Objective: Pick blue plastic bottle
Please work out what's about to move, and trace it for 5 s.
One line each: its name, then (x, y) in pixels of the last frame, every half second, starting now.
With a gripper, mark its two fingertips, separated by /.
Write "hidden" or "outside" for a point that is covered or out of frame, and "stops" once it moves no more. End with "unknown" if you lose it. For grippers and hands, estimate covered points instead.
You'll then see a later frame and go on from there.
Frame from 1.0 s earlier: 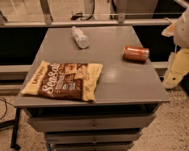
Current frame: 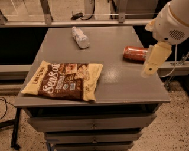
clear plastic bottle with blue label: (80, 38) (80, 38) (80, 38) (80, 38) (80, 38) (80, 38) (80, 38) (80, 38) (80, 38) (81, 35) (82, 33)
robot gripper: (145, 76)/(146, 28) (124, 60)/(133, 22) (114, 50)/(126, 19) (100, 42)/(115, 17) (87, 35)/(104, 16) (79, 35)/(97, 19) (70, 35)/(91, 22) (71, 39)/(93, 29) (72, 42)/(93, 33) (78, 42)/(86, 34) (80, 40)/(86, 32)

